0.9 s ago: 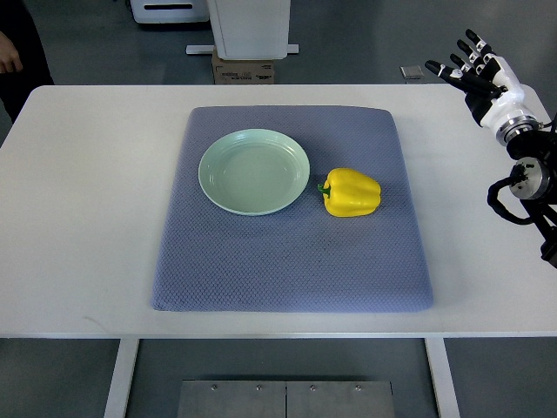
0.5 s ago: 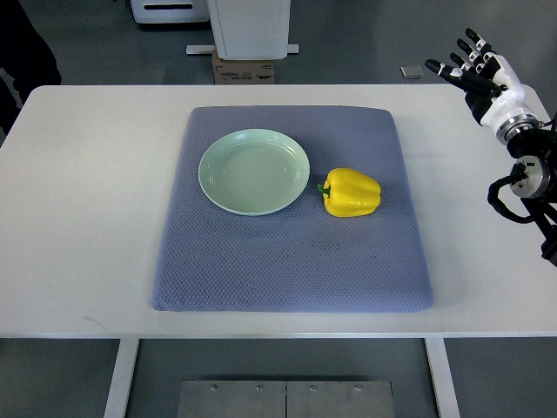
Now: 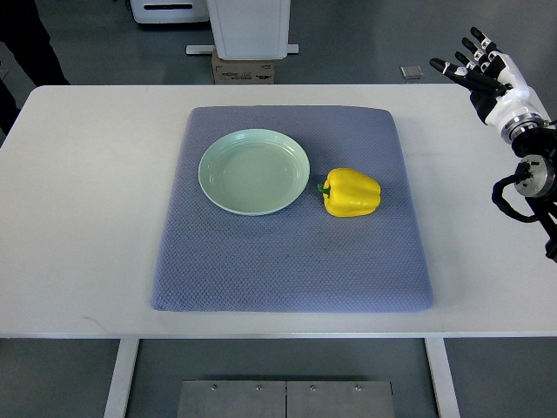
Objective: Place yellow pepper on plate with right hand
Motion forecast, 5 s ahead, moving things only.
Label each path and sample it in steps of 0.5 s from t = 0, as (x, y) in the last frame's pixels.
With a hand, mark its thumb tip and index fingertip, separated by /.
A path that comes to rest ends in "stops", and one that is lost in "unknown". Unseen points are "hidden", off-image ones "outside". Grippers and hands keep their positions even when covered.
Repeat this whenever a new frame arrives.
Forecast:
white and black robot hand: (431, 62)/(472, 29) (431, 62)/(472, 28) (433, 64)/(473, 29) (421, 72)/(456, 33) (394, 99)/(418, 45) (365, 148)/(367, 76) (355, 191)/(338, 115) (355, 212)/(332, 140) (357, 219)/(334, 150) (357, 219)/(334, 164) (353, 207)/(337, 165)

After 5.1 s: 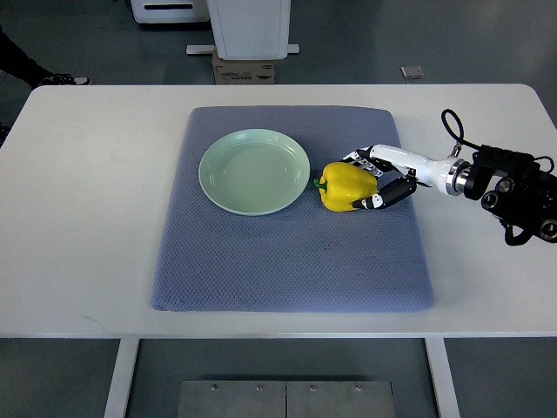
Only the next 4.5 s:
yellow bell pepper: (347, 186) (324, 148) (274, 143) (247, 161) (267, 165) (269, 168) (272, 172) stops
white and black robot hand: (352, 205)/(338, 163) (329, 167)/(317, 124) (279, 162)/(266, 118) (251, 179)/(240, 137) (267, 182)/(260, 143) (269, 185)/(262, 146) (271, 184)/(263, 128) (290, 168)/(290, 103) (335, 131)/(354, 74) (382, 99)/(420, 55)

